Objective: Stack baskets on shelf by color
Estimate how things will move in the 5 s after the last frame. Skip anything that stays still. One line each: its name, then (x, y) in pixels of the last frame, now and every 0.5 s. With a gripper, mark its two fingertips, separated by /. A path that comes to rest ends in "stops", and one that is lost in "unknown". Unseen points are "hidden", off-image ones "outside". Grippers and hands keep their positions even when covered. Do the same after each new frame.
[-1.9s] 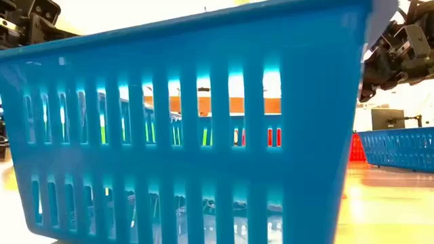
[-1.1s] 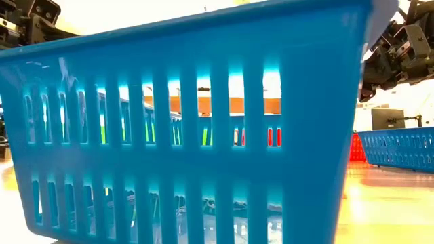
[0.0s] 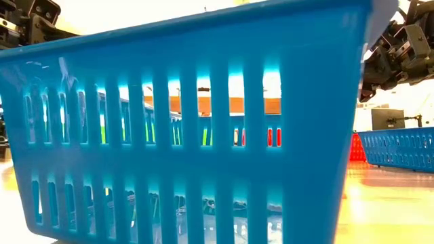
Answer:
right gripper: (332, 98)/(340, 100) (332, 98)/(340, 100) (332, 98)/(340, 100) (332, 98)/(340, 100) (330, 93)/(339, 96) (320, 77)/(330, 79) (308, 64)/(320, 66) (295, 58)/(312, 60) (297, 71)/(317, 73) (298, 85)/(322, 87) (305, 108)/(329, 110)

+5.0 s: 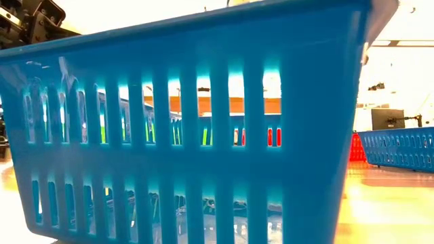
red plastic basket: (285, 146) (285, 146) (285, 146) (297, 146) (290, 139) (280, 76) hidden hidden hidden (236, 83) (234, 84)
right gripper: (305, 108)/(329, 110) (308, 127)/(332, 129) (312, 139)/(329, 140) (321, 140)/(326, 141) (315, 129)/(320, 129) (298, 69)/(303, 70) (275, 37)/(279, 38) (261, 37)/(266, 38) (254, 54)/(259, 55) (251, 75)/(255, 75) (249, 80)/(253, 80)

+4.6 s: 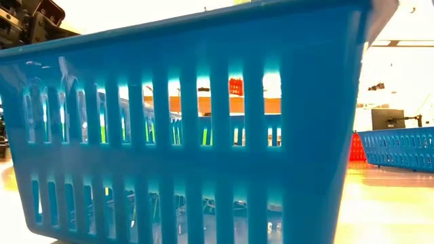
red plastic basket: (236, 83) (233, 84) (230, 85) (228, 85) (228, 85) (227, 86) (224, 86) stops
left gripper: (107, 49)/(100, 50) (107, 49)/(100, 50) (107, 49)/(100, 50) (107, 49)/(100, 50) (107, 49)/(100, 50) (107, 47)/(100, 49) (104, 39)/(98, 41) (102, 30)/(97, 34) (111, 37)/(103, 42) (95, 70)/(78, 73) (95, 96)/(73, 99)
right gripper: (250, 79)/(254, 79) (249, 80)/(253, 81) (247, 82)/(251, 82) (245, 83)/(251, 83) (245, 82)/(254, 83) (244, 81)/(256, 81) (244, 73)/(257, 74) (244, 66)/(258, 67) (248, 54)/(262, 56) (251, 51)/(266, 52) (251, 51)/(266, 52)

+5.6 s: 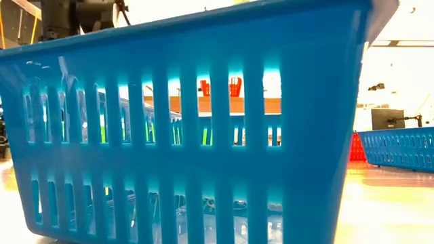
green plastic basket: (114, 140) (114, 140) (114, 136) (114, 129) (126, 84) (161, 32) (181, 18) hidden hidden hidden hidden
left gripper: (102, 117)/(79, 119) (101, 129)/(86, 131) (99, 130)/(90, 131) (97, 122)/(92, 124) (110, 81)/(106, 82) (145, 37)/(141, 39) (164, 26)/(160, 28) (167, 34)/(163, 36) (167, 44)/(163, 46) (166, 59)/(162, 60) (165, 71)/(161, 72)

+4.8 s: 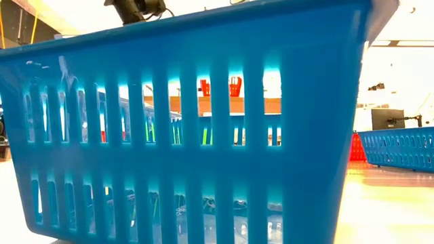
left gripper: (165, 65)/(161, 66) (165, 80)/(161, 81) (166, 81)/(161, 82) (168, 81)/(157, 83) (170, 81)/(157, 83) (170, 81)/(157, 83) (168, 70)/(156, 72) (169, 57)/(156, 60) (166, 55)/(152, 59) (161, 57)/(145, 61) (157, 58)/(141, 62)
right gripper: (251, 51)/(266, 52) (251, 51)/(266, 52) (251, 51)/(266, 52) (251, 51)/(266, 52) (251, 51)/(266, 52) (251, 51)/(266, 52) (251, 51)/(266, 52) (259, 51)/(274, 52) (296, 56)/(311, 58) (368, 74)/(377, 77) (393, 99)/(404, 100)

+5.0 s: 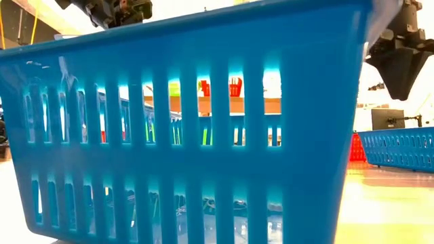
blue plastic basket: (406, 149) (406, 149) (405, 149) (403, 149) (397, 148) (395, 148) (386, 138) (352, 101) hidden hidden hidden
right gripper: (393, 99)/(404, 100) (403, 104)/(417, 102) (412, 113)/(427, 111) (419, 131)/(432, 129) (418, 136)/(426, 136) (419, 137)/(424, 136) (397, 123)/(403, 122) (350, 86)/(356, 86) (300, 44)/(306, 44) (273, 32)/(278, 32) (258, 34)/(264, 34)

